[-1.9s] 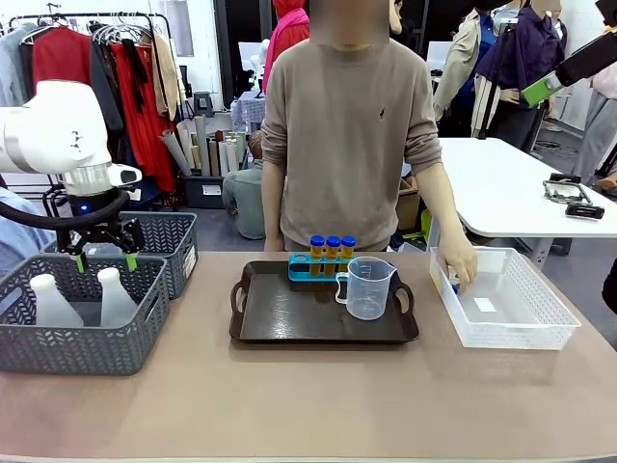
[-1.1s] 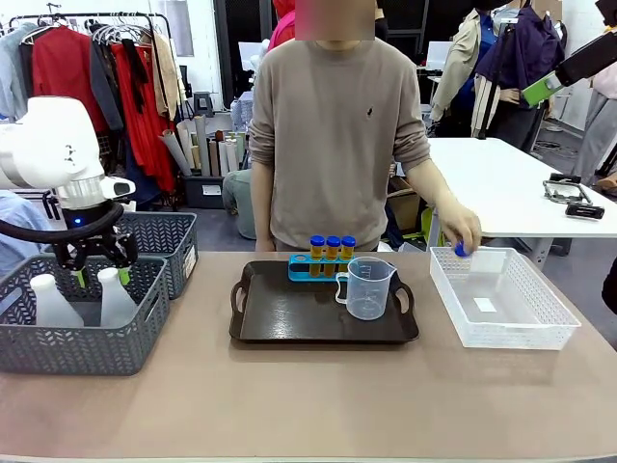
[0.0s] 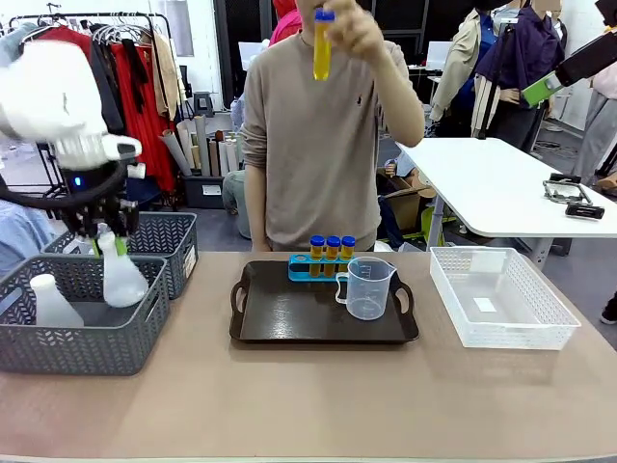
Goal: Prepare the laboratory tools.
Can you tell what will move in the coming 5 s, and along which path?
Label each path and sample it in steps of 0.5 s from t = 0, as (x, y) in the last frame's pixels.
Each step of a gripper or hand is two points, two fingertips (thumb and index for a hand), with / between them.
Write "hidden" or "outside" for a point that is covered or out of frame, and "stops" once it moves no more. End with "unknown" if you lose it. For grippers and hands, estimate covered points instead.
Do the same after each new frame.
translucent white conical flask: (121, 273) (122, 206) (122, 139) (133, 129) (159, 154) (198, 171) (226, 182) (213, 174) (218, 179) (246, 195) (282, 222)
blue-capped test tube with yellow liquid: (323, 44) hidden hidden hidden hidden hidden (298, 214) (301, 251) (301, 257) stops
human hand on the right: (326, 29)/(326, 9) outside outside outside outside outside (304, 202)/(294, 195) (310, 232)/(298, 227) (340, 221)/(333, 216) (400, 250)/(409, 257) (395, 250)/(400, 258)
human hand on the left: (268, 262)/(263, 274) (268, 263)/(264, 275) (269, 264)/(264, 276) (270, 264)/(265, 276) (270, 264)/(265, 276) (272, 263)/(266, 275) (273, 262)/(267, 274) (275, 261)/(269, 273) (281, 259)/(275, 271) (285, 258)/(280, 270) outside
robot's left gripper: (121, 259)/(101, 259) (120, 176)/(99, 173) (119, 112)/(96, 109) (123, 99)/(101, 95) (156, 131)/(136, 127) (199, 148)/(181, 144) (227, 165)/(210, 161) (210, 153)/(192, 150) (212, 157)/(195, 154) (246, 177)/(231, 172) (284, 207)/(271, 200)

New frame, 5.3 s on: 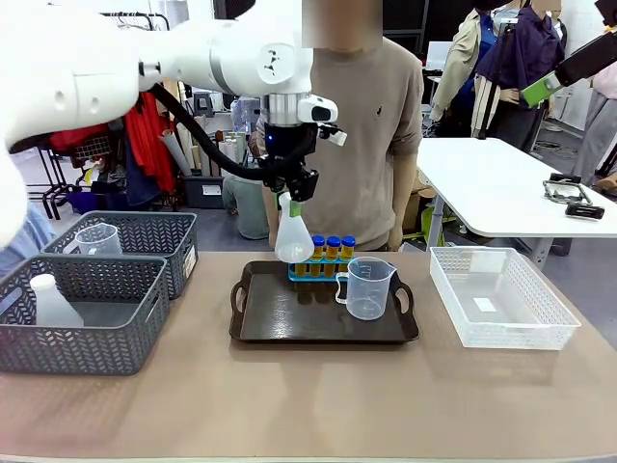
translucent white conical flask: (294, 231) (294, 251) (295, 271) (295, 288) (294, 291) stops
robot's left gripper: (295, 216)/(283, 210) (306, 245)/(294, 238) (302, 265)/(290, 258) (299, 276)/(287, 269) (298, 279)/(287, 272) (304, 276)/(283, 263) (310, 253)/(281, 239) (305, 245)/(276, 231) (307, 245)/(279, 231) (308, 244)/(279, 231) (288, 178)/(263, 172)

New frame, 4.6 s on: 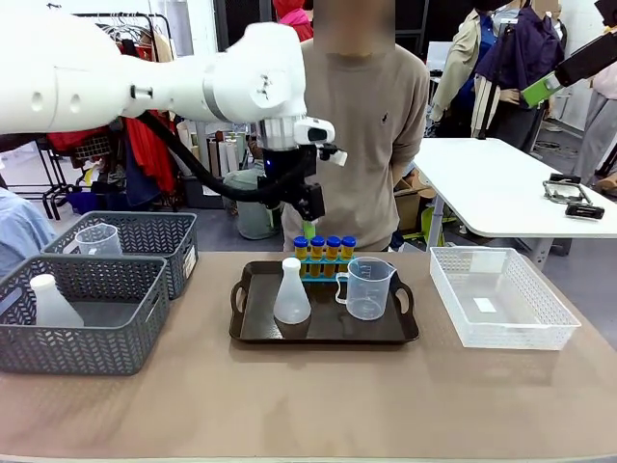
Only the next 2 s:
robot's left gripper: (309, 239)/(280, 227) (282, 162)/(259, 158) (243, 97)/(230, 96) (221, 67)/(211, 65) (222, 72)/(211, 68)

